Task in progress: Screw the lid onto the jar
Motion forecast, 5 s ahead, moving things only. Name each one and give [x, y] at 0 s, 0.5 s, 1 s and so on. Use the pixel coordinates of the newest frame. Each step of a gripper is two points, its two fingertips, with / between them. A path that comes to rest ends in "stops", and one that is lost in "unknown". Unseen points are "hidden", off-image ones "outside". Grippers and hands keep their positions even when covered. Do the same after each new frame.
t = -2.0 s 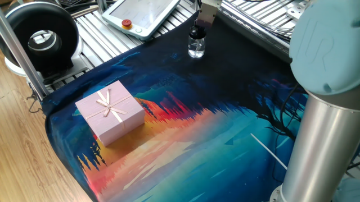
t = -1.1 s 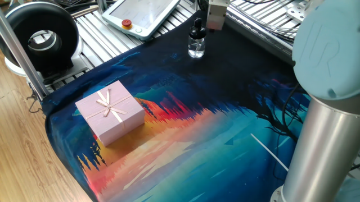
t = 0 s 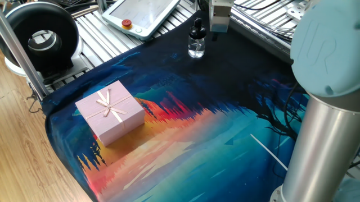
gripper: [214, 40]/[214, 32] [217, 40]/[217, 33] [217, 41]/[216, 33] [213, 38]/[211, 30] [209, 33]/[208, 29] [211, 32]/[210, 24] [212, 26]/[212, 20] [212, 24]/[212, 19] [209, 13]/[208, 9] [202, 17]/[200, 10] [201, 24]/[199, 18]

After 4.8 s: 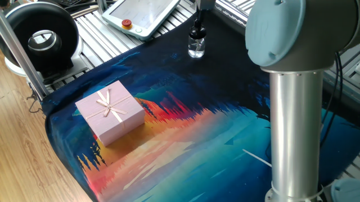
gripper: [201, 21]/[199, 15] [203, 27]/[200, 20] [203, 26]/[200, 20] [205, 21]/[202, 15] [206, 19]/[203, 13] [203, 21]/[199, 15] [199, 23]/[195, 17] [198, 24]/[194, 18] [197, 24]/[196, 21] stops

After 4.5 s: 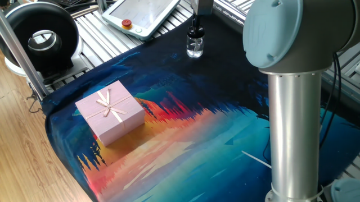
clear glass bottle: [195, 45] [195, 45] [194, 45] [193, 44] [192, 43] [191, 43] stops
black dropper lid: [196, 29] [195, 29] [195, 28] [194, 27] [193, 26] [191, 25] [190, 25] stops
gripper: [197, 24]/[195, 21] [197, 23]/[196, 22] [197, 22]/[197, 21] [196, 21]/[196, 20] [195, 20]/[196, 19] [193, 20]/[194, 19] [192, 19]/[193, 19] [188, 20]/[193, 19] [185, 22]/[198, 17] [188, 23]/[198, 17] [192, 24]/[196, 18]

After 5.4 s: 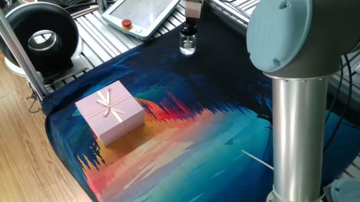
gripper: [193, 26]/[195, 19] [194, 25]/[193, 18] [190, 24]/[188, 17] [190, 23]/[187, 16] [190, 23]/[187, 16] [190, 23]/[188, 19] [191, 22]/[190, 19] [191, 23]/[190, 19] [190, 21]/[188, 18] [186, 20]/[186, 19] [186, 19]/[186, 18]

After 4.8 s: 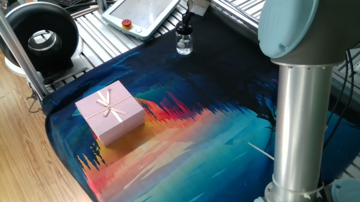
clear glass bottle: [184, 42] [183, 41] [183, 40] [184, 39] [185, 38] [186, 36] [187, 36] [190, 35] [192, 34] [195, 32] [198, 30]
black dropper lid: [184, 25] [184, 24] [183, 23] [184, 22] [185, 20] [186, 19] [188, 18] [190, 17] [193, 16] [196, 14] [198, 12]
gripper: [186, 20]/[186, 19] [185, 18]/[186, 17] [184, 18]/[185, 18] [187, 16]/[187, 16] [187, 15]/[188, 14] [188, 14]/[189, 13] [189, 13]/[190, 12] [191, 12]/[192, 11] [194, 11]/[195, 10] [198, 8]/[199, 7] [201, 5]/[202, 4]

